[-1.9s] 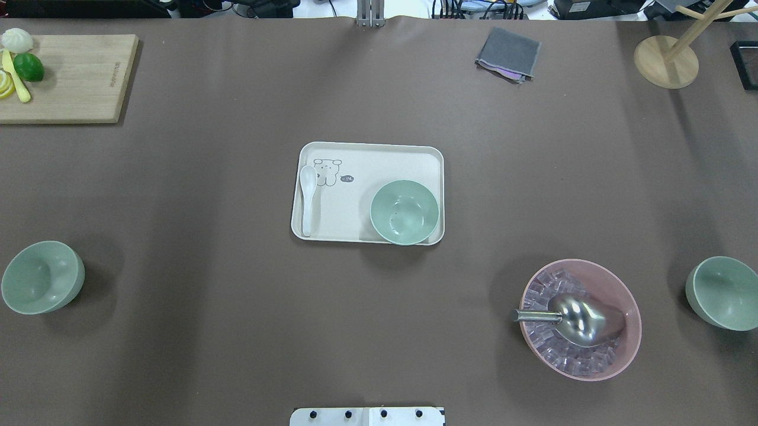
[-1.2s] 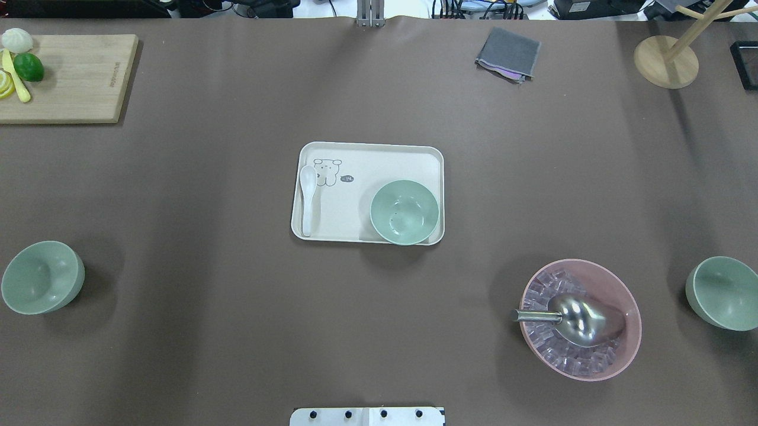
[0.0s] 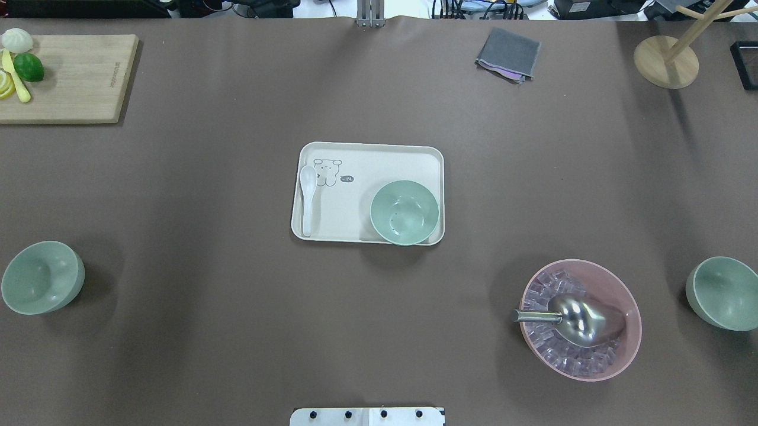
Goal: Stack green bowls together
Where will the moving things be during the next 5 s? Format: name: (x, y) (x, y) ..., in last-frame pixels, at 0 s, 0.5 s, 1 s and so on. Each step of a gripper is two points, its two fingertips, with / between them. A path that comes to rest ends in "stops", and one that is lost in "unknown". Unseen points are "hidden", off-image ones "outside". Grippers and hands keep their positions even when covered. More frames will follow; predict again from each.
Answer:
green bowl: (43, 278) (43, 278) (43, 278) (43, 278) (43, 278) (43, 278) (43, 278) (43, 278) (43, 278) (49, 275) (83, 259)
robot's left gripper: outside outside outside outside outside/(9, 248) outside/(20, 260) (4, 256)/(22, 265) (6, 259)/(24, 268) (11, 262)/(24, 268) (19, 262)/(21, 263) (36, 258)/(38, 259)

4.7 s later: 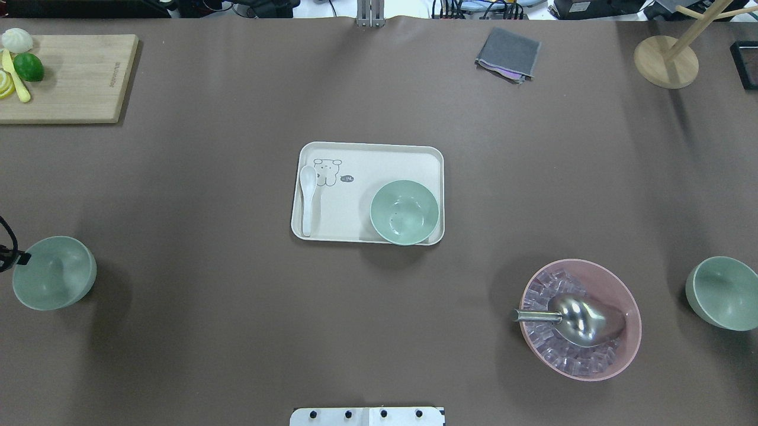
green bowl: (55, 272) (103, 249) (151, 226) (254, 205) (355, 215) (400, 216) (404, 211) stops
robot's left gripper: (25, 259)/(27, 260) (48, 251)/(50, 252) (109, 213)/(111, 214) (213, 197)/(216, 198) (321, 208)/(324, 208) (364, 211)/(366, 211) (368, 207)/(370, 207) stops

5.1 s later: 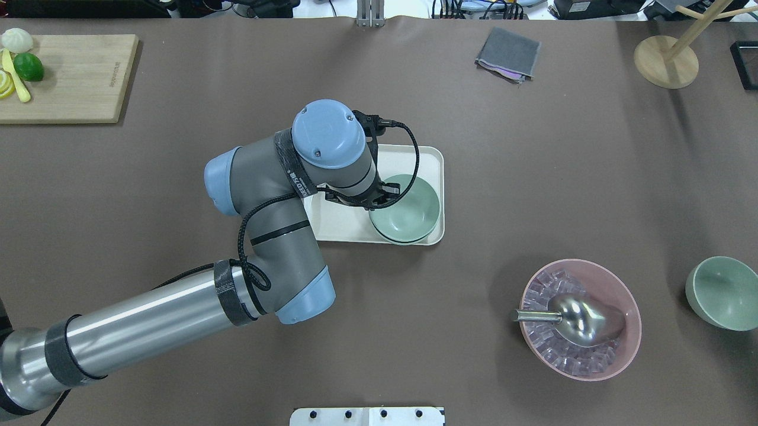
robot's left gripper: (370, 204)/(373, 204) (373, 206)/(375, 206) (374, 206)/(377, 206) (363, 203)/(393, 204) (313, 205)/(360, 209) (192, 180)/(238, 196) (49, 154)/(88, 178) outside/(13, 177) stops
robot's right gripper: outside outside outside outside outside outside outside outside (757, 255)/outside (742, 263)/outside (750, 287)/outside

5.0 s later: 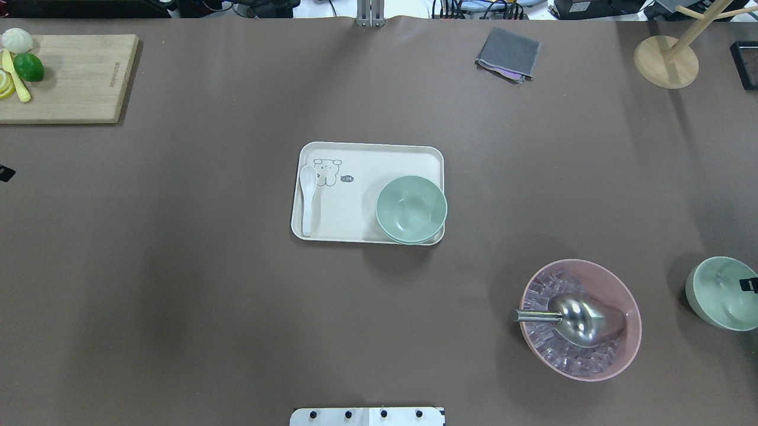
green bowl: (725, 293) (723, 293) (720, 292) (714, 263) (689, 176) (634, 110) (558, 133) (494, 155) (461, 173) (427, 190) (413, 200)
robot's left gripper: outside/(8, 176) outside/(9, 176) outside/(8, 176) outside/(8, 177) outside outside outside outside stops
robot's right gripper: (749, 286)/outside (757, 294)/outside (756, 287)/outside (741, 237)/(743, 237) (715, 154)/(717, 154) (676, 108)/(678, 108) (592, 122)/(594, 122) (527, 165)/(530, 166) (471, 187)/(474, 187) (454, 197)/(457, 197) (447, 208)/(449, 208)

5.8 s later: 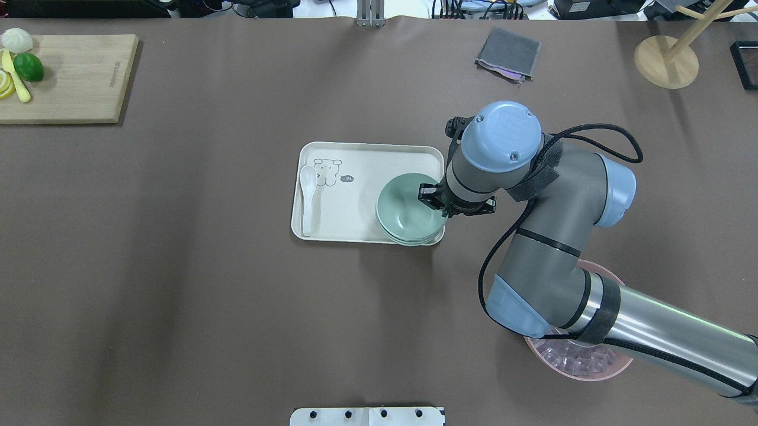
robot's right gripper: (448, 212)/(450, 212) (448, 213)/(450, 213) (447, 214)/(449, 214) (447, 213)/(449, 214) (442, 214)/(449, 215) (429, 191)/(471, 197) (467, 144)/(515, 150) (572, 115)/(622, 113) (722, 126)/outside outside outside

